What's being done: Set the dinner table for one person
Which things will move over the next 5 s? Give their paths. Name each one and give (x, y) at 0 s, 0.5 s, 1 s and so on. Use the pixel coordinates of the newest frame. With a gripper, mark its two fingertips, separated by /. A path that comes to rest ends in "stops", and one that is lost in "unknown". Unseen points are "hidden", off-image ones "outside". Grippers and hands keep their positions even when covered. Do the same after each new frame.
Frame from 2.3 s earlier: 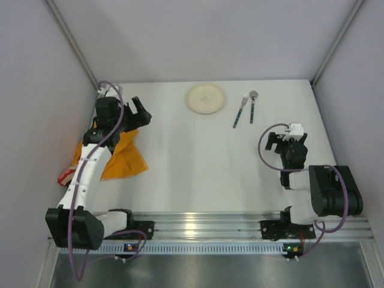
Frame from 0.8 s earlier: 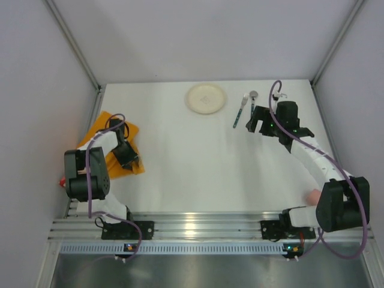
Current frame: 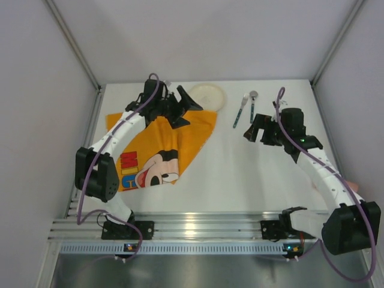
orange Mickey Mouse placemat: (154, 147) (153, 147) (152, 147) (151, 147) (159, 150) (169, 154) (173, 156) stops
pink cup: (337, 186) (338, 183) (338, 183) (338, 182) (337, 188) (334, 198) (327, 205) (323, 207) (324, 206) (329, 198) (334, 190)
robot's left gripper: (190, 122)/(201, 108) (142, 149)/(156, 135) (125, 174)/(142, 161) (124, 184)/(139, 171) (119, 185)/(133, 171) (119, 183)/(133, 169) (117, 164)/(130, 148) (122, 171)/(135, 156) (138, 170)/(152, 158) (151, 168)/(167, 158) (154, 167)/(170, 159)
robot's right gripper: (245, 134)/(263, 137) (203, 152)/(217, 154) (179, 147)/(194, 152) (183, 155)/(184, 155) (203, 158)/(203, 158) (228, 162)/(246, 165) (223, 127)/(246, 124) (274, 149)/(295, 160) (324, 162)/(340, 185) (324, 177)/(338, 198) (324, 177)/(332, 198)

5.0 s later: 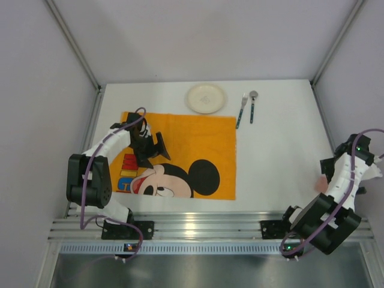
pink cup: (335, 190) hidden hidden (294, 145) (256, 144) (215, 143) (212, 143) (213, 142) (211, 144) (209, 150) (206, 152)
robot's left gripper: (154, 167)/(170, 159) (154, 167)/(170, 159) (152, 164)/(168, 156) (152, 164)/(168, 156) (150, 160)/(167, 151) (147, 164)/(164, 155) (147, 165)/(163, 156) (148, 165)/(164, 154) (149, 166)/(164, 155) stops
robot's right gripper: (325, 175)/(333, 197) (330, 176)/(331, 197) (334, 181)/(333, 201) (313, 168)/(317, 182) (233, 134)/(245, 143) (201, 148)/(214, 153) (202, 134)/(220, 138) (214, 107)/(229, 112) (209, 127)/(221, 135) (211, 132)/(221, 140) (211, 146)/(215, 149)

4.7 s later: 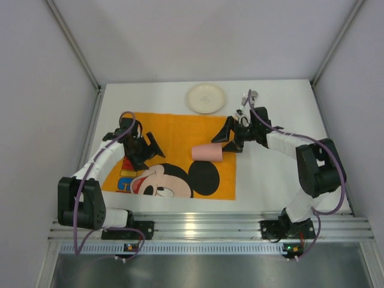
pink cup: (208, 152) (206, 152) (231, 95) (227, 118) (226, 124) stops
cream plate: (206, 98) (206, 98) (206, 98) (206, 98) (206, 98) (206, 98) (206, 98) (207, 96) (203, 92) (187, 128) (181, 167)
robot's left gripper: (149, 168)/(164, 156) (148, 170)/(163, 159) (146, 171)/(162, 160) (145, 172)/(161, 161) (147, 158)/(163, 147) (163, 113)/(176, 102) (183, 101)/(192, 91) (194, 100)/(194, 100) (187, 95)/(187, 95) (165, 134)/(165, 134) (160, 169)/(160, 169)
robot's right gripper: (211, 141)/(221, 149) (214, 145)/(214, 146) (228, 85)/(229, 85) (216, 127)/(216, 126) (210, 132)/(228, 126) (226, 117)/(249, 113) (249, 127)/(271, 130) (261, 129)/(283, 135) (255, 117)/(275, 123) (251, 108)/(265, 113) (246, 109)/(257, 112)

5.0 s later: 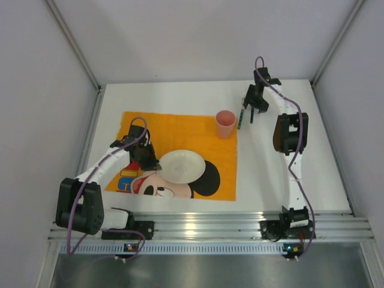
green-handled spoon: (253, 106) (253, 106) (257, 110) (237, 106) (219, 154) (213, 165) (212, 169) stops
robot's left gripper: (160, 168)/(160, 168) (154, 166)/(161, 163) (151, 165)/(163, 159) (151, 156)/(163, 150) (146, 153)/(161, 146) (142, 156)/(158, 149) (142, 156)/(158, 149) (141, 155)/(157, 149) (144, 149)/(159, 143) (143, 151)/(158, 145) (142, 152)/(157, 145)
robot's right gripper: (246, 109)/(258, 112) (252, 109)/(253, 109) (259, 113)/(260, 113) (229, 110)/(230, 110) (217, 154)/(217, 154) (214, 165)/(215, 165) (206, 173)/(216, 174) (205, 150)/(217, 148) (232, 65)/(249, 68) (232, 104)/(245, 107) (234, 111)/(245, 114)

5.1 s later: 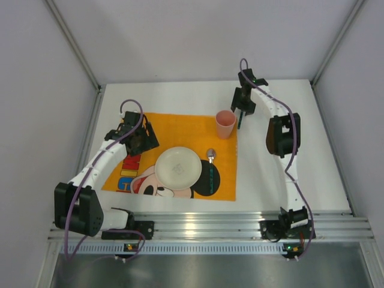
green-handled fork: (242, 111) (241, 110) (264, 103) (251, 100) (237, 100) (212, 109) (186, 119) (161, 130) (147, 148) (145, 158) (148, 158)
robot's left gripper: (142, 152)/(157, 145) (141, 153)/(156, 147) (149, 127)/(166, 123) (212, 114)/(229, 121) (221, 127)/(233, 132) (225, 133)/(228, 134) (203, 134)/(205, 135) (162, 143)/(163, 143) (147, 159)/(149, 159) (152, 167)/(153, 166) (144, 177)/(152, 168)
robot's right gripper: (234, 113)/(244, 115) (239, 114)/(240, 114) (262, 106)/(263, 106) (244, 97)/(245, 97) (234, 112)/(235, 112) (227, 115)/(227, 115) (212, 120)/(226, 125) (226, 107)/(240, 112) (230, 117)/(244, 121) (232, 123)/(245, 127) (235, 125)/(248, 128)

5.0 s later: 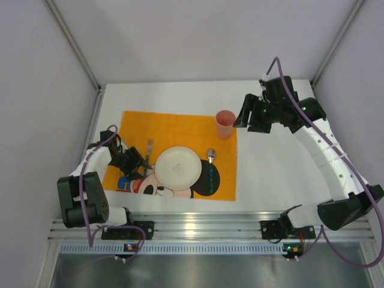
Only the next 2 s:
robot's left gripper: (144, 177)/(152, 168) (140, 170)/(149, 159) (120, 147)/(134, 133) (127, 143)/(146, 139) (128, 143)/(144, 141)
robot's right gripper: (235, 125)/(248, 128) (234, 127)/(248, 130) (233, 118)/(251, 118) (232, 111)/(251, 110) (235, 126)/(254, 125)

